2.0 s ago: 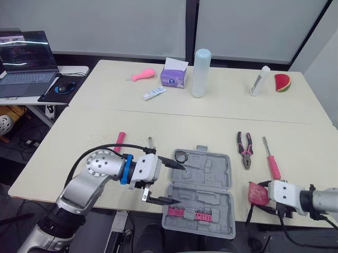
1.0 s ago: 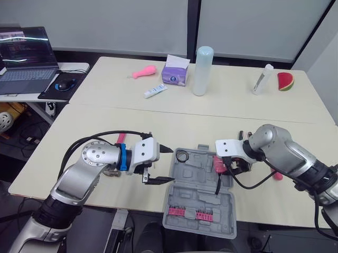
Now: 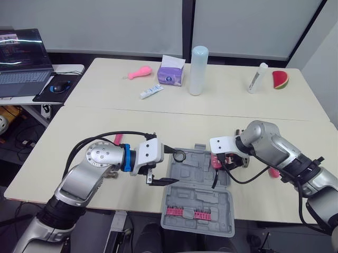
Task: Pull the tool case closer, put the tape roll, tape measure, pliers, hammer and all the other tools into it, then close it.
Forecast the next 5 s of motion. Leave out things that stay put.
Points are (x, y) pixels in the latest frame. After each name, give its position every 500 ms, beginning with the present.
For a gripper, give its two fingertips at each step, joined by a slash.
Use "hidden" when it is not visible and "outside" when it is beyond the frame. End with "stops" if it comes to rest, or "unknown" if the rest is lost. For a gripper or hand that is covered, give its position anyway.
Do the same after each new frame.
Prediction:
left gripper: (178, 152)/(180, 180) (181, 153)/(182, 182) (181, 153)/(183, 182) (182, 153)/(183, 181) (181, 153)/(183, 181) (172, 154)/(175, 180) (130, 161)/(141, 177) (88, 167)/(107, 174) (79, 166)/(100, 171) (120, 151)/(134, 167) (161, 137)/(167, 163)
right gripper: (218, 155)/(219, 169) (215, 149)/(217, 168) (217, 151)/(218, 165) (221, 154)/(221, 162) (221, 155)/(221, 162) (227, 158)/(225, 165) (260, 167)/(248, 172) (293, 176)/(271, 179) (308, 178)/(280, 181) (293, 169)/(268, 175) (279, 160)/(256, 169)

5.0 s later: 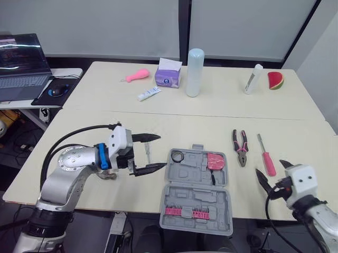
pink and black pliers: (243, 149) (243, 149) (243, 149) (242, 149) (224, 159) (206, 170) (201, 171) (196, 172) (192, 172) stops
left gripper: (161, 137)/(167, 163) (175, 143)/(179, 171) (183, 144)/(186, 174) (184, 143)/(187, 172) (168, 150)/(169, 179) (153, 158)/(151, 187) (154, 159)/(152, 187) (154, 159)/(153, 187) (155, 160)/(154, 188) (155, 160)/(154, 187) (154, 162)/(154, 190)
right gripper: (279, 160)/(256, 169) (260, 154)/(240, 160) (252, 158)/(238, 159) (248, 160)/(242, 161) (234, 163)/(231, 168) (221, 166)/(220, 176) (215, 168)/(214, 176) (209, 170)/(208, 177) (202, 171)/(200, 177) (189, 168)/(188, 177) (187, 169)/(186, 177)

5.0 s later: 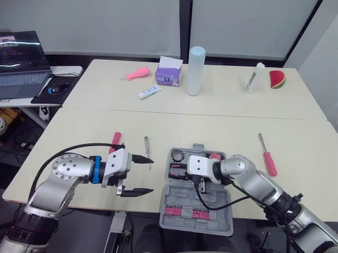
pink tape measure: (217, 162) (217, 162) (217, 162) (217, 162) (218, 160) (218, 154) (219, 149) (221, 147) stops
pink and black pliers: (192, 172) (192, 172) (192, 172) (193, 172) (194, 170) (195, 165) (196, 159) (198, 156) stops
grey tool case: (198, 192) (198, 192) (198, 192) (198, 191) (199, 188) (201, 182) (201, 176) (202, 172) stops
black tape roll: (179, 156) (179, 156) (179, 156) (180, 156) (181, 153) (181, 149) (182, 144) (185, 140) stops
left gripper: (154, 162)/(154, 190) (148, 170)/(149, 188) (155, 183)/(156, 187) (167, 181)/(167, 182) (174, 177)/(173, 178) (175, 172)/(175, 173) (177, 166)/(177, 167) (178, 162)/(177, 163) (175, 160)/(175, 162) (172, 161)/(172, 163) (121, 148)/(123, 151)
right gripper: (187, 169)/(186, 177) (212, 172)/(213, 176) (238, 188)/(237, 190) (230, 187)/(229, 189) (227, 184)/(226, 185) (226, 177)/(226, 178) (226, 171)/(226, 173) (226, 168)/(225, 169) (230, 166)/(229, 168) (238, 164)/(237, 167) (278, 158)/(276, 160)

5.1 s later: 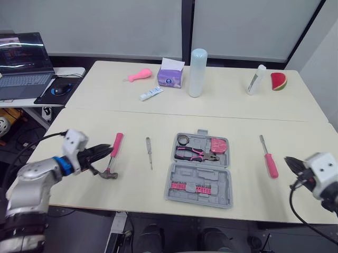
clear tester screwdriver: (149, 151) (149, 151) (149, 151) (149, 151) (149, 151) (149, 151) (151, 155) (153, 165) (155, 170) stops
left gripper: (111, 145)/(114, 149) (90, 171)/(104, 176) (95, 163)/(109, 177) (118, 146)/(131, 162) (137, 147)/(153, 153) (145, 148)/(159, 148) (149, 154)/(156, 154) (152, 163)/(156, 164) (150, 167)/(161, 167) (147, 168)/(163, 167) (145, 169)/(164, 169)
right gripper: (286, 157)/(284, 159) (302, 173)/(283, 181) (277, 170)/(259, 188) (237, 157)/(226, 183) (220, 151)/(210, 177) (211, 151)/(203, 178) (214, 153)/(207, 180) (215, 155)/(210, 183) (216, 157)/(212, 185) (215, 159)/(210, 188) (212, 162)/(206, 191)

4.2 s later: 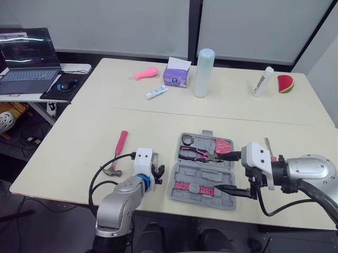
clear tester screwdriver: (155, 170) (155, 170) (155, 170) (155, 170) (155, 169) (144, 154) (137, 153) (138, 160) (147, 163) (149, 161) (149, 159)
left gripper: (148, 167)/(163, 166) (146, 168)/(164, 168) (144, 170)/(164, 170) (142, 172)/(164, 171) (152, 171)/(159, 171) (146, 159)/(149, 157) (140, 158)/(143, 156) (144, 160)/(144, 162) (152, 157)/(153, 159) (149, 155)/(155, 159) (144, 153)/(155, 160)
right gripper: (217, 157)/(213, 186) (214, 160)/(209, 189) (211, 164)/(204, 192) (208, 167)/(199, 195) (209, 168)/(201, 195) (207, 167)/(199, 195) (203, 164)/(195, 192) (199, 163)/(190, 190) (198, 162)/(188, 187) (198, 159)/(188, 184) (198, 156)/(188, 181)

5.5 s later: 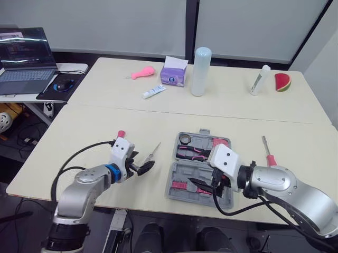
clear tester screwdriver: (149, 158) (149, 158) (147, 159) (163, 165) (194, 169) (198, 169) (203, 170) (204, 171) stops
left gripper: (138, 152)/(155, 161) (144, 152)/(155, 158) (147, 155)/(152, 158) (165, 162)/(167, 165) (195, 167)/(195, 171) (199, 167)/(200, 172) (204, 168)/(204, 172) (207, 163)/(206, 176) (201, 158)/(200, 167) (201, 168)/(201, 170) (201, 169)/(201, 171)
right gripper: (198, 153)/(187, 178) (196, 156)/(186, 180) (198, 157)/(188, 181) (214, 160)/(202, 185) (229, 167)/(218, 192) (231, 168)/(220, 192) (233, 169)/(222, 192) (234, 169)/(222, 192) (233, 168)/(221, 190) stops

